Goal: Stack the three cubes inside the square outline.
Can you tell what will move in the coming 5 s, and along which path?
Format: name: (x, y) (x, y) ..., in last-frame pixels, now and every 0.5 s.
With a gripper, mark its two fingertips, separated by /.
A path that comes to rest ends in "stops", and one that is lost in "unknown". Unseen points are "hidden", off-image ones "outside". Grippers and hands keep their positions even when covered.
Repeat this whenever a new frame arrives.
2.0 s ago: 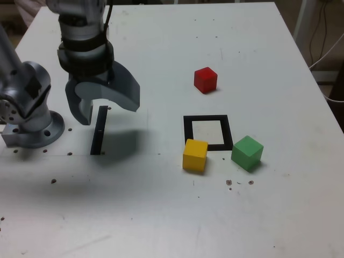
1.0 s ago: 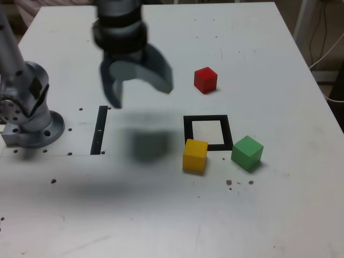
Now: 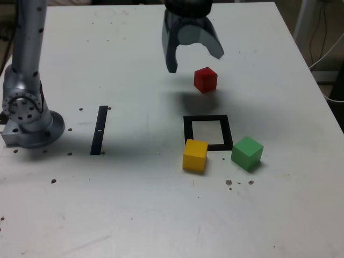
red cube: (205, 80) (205, 80) (205, 80) (203, 81) (200, 81) (196, 95) (192, 112) (200, 119) (203, 121) (204, 122) (207, 123)
gripper: (215, 68)/(174, 66) (217, 80)/(181, 79) (216, 82)/(187, 83) (215, 86)/(192, 87) (207, 89)/(190, 90) (199, 80)/(188, 81) (192, 119)/(180, 118) (207, 125)/(195, 124) (205, 127)/(194, 127) (216, 128)/(194, 128) (237, 128)/(197, 128)

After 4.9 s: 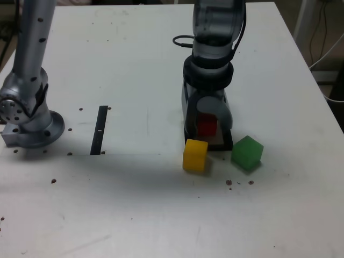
gripper: (230, 129)/(196, 129) (237, 125)/(192, 125) (228, 102)/(179, 100) (252, 102)/(197, 109) (259, 115)/(211, 128) (264, 134)/(220, 146) (247, 113)/(200, 124) (214, 148)/(163, 140) (211, 167)/(167, 159) (208, 169)/(174, 162) (203, 166)/(175, 160)

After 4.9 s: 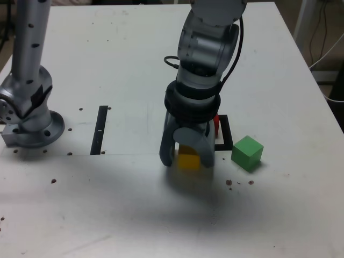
yellow cube: (189, 154) (190, 154) (183, 116) (209, 82) (211, 100) (210, 103) (210, 105) (209, 107) (208, 107) (205, 108) (205, 108)
gripper: (204, 164)/(175, 159) (192, 162)/(182, 160) (183, 127)/(174, 126) (209, 91)/(201, 91) (208, 109)/(200, 108) (209, 111)/(201, 110) (208, 114)/(200, 113) (226, 118)/(199, 116) (240, 115)/(194, 111) (242, 118)/(193, 113) (243, 117)/(192, 114)

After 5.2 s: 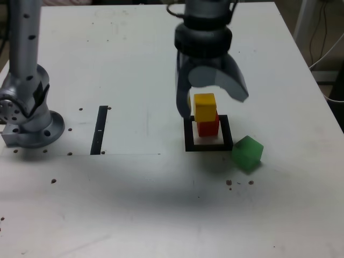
green cube: (247, 153) (247, 153) (247, 153) (247, 153) (247, 153) (247, 153) (247, 153) (248, 152) (249, 150) (237, 128) (215, 99)
gripper: (240, 111)/(189, 109) (253, 120)/(200, 131) (256, 129)/(217, 150) (255, 144)/(224, 166) (258, 152)/(228, 174) (258, 144)/(232, 164) (251, 150)/(231, 165) (241, 152)/(231, 159) (242, 150)/(234, 157) (236, 131)/(225, 136) (209, 99)/(196, 99)

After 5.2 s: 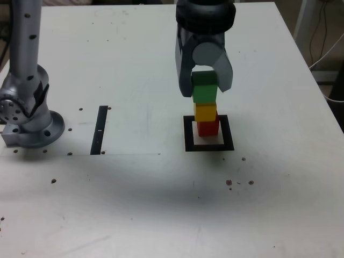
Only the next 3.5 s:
green cube: (204, 87) (204, 87) (207, 88) (208, 89) (209, 91) stops
gripper: (207, 90)/(194, 90) (205, 89)/(192, 88) (212, 91)/(199, 91) (224, 93)/(196, 93) (243, 92)/(196, 92) (235, 80)/(186, 81) (211, 60)/(157, 58) (152, 91)/(102, 83)

